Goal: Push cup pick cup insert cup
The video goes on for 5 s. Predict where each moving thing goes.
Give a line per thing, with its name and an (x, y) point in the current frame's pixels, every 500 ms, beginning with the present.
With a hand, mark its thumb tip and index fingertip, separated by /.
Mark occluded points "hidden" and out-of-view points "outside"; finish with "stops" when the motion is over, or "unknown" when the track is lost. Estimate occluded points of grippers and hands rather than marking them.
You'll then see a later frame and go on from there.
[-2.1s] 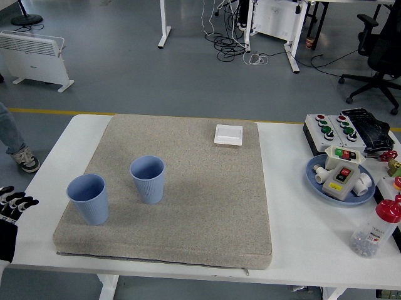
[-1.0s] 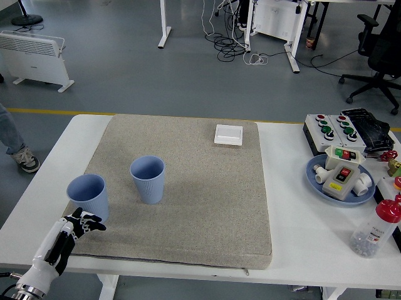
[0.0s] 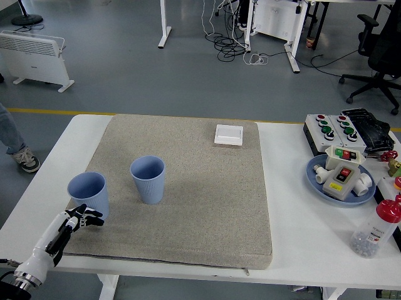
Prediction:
blue ribbed cup: (89, 197) (91, 191) (95, 182) (96, 174) (98, 169) (100, 164) (102, 161) stops
black and white robot hand: (85, 206)/(102, 215) (91, 199)/(107, 209) (99, 190)/(113, 200) (102, 181)/(115, 191) (101, 174)/(113, 185) (105, 168)/(116, 179) (110, 164)/(120, 175) (112, 166)/(118, 169) (115, 148)/(122, 149) (148, 156)/(151, 136) (167, 187)/(167, 145)

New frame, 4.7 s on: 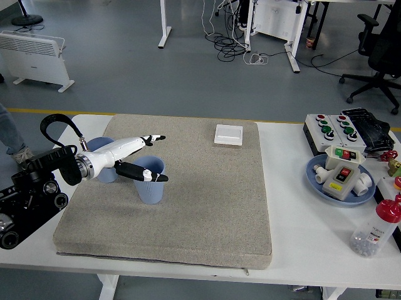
blue ribbed cup: (148, 179) (148, 179) (145, 179) (141, 164) (119, 116) (97, 111) (97, 125) (95, 129) (94, 132) (97, 146) (100, 154)
black and white robot hand: (167, 179)/(165, 137) (166, 193)/(169, 150) (157, 191)/(165, 156) (149, 175)/(159, 146) (130, 125)/(136, 95) (109, 119)/(112, 91) (108, 133)/(111, 105) (106, 136)/(109, 109) (105, 140)/(108, 113) (110, 137)/(104, 105) (85, 70)/(75, 50)

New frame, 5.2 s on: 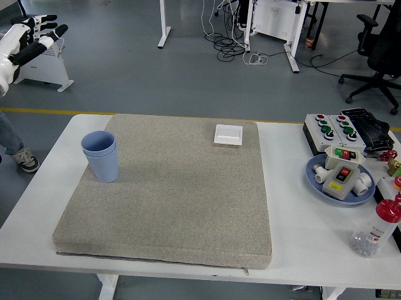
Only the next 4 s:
black and white robot hand: (66, 28)/(56, 17) (0, 99)/(15, 86) (0, 149)/(2, 125) (0, 156)/(4, 135) (0, 154)/(17, 143) (0, 158)/(27, 150) (0, 159)/(27, 152) (7, 156)/(33, 152) (14, 156)/(39, 153)

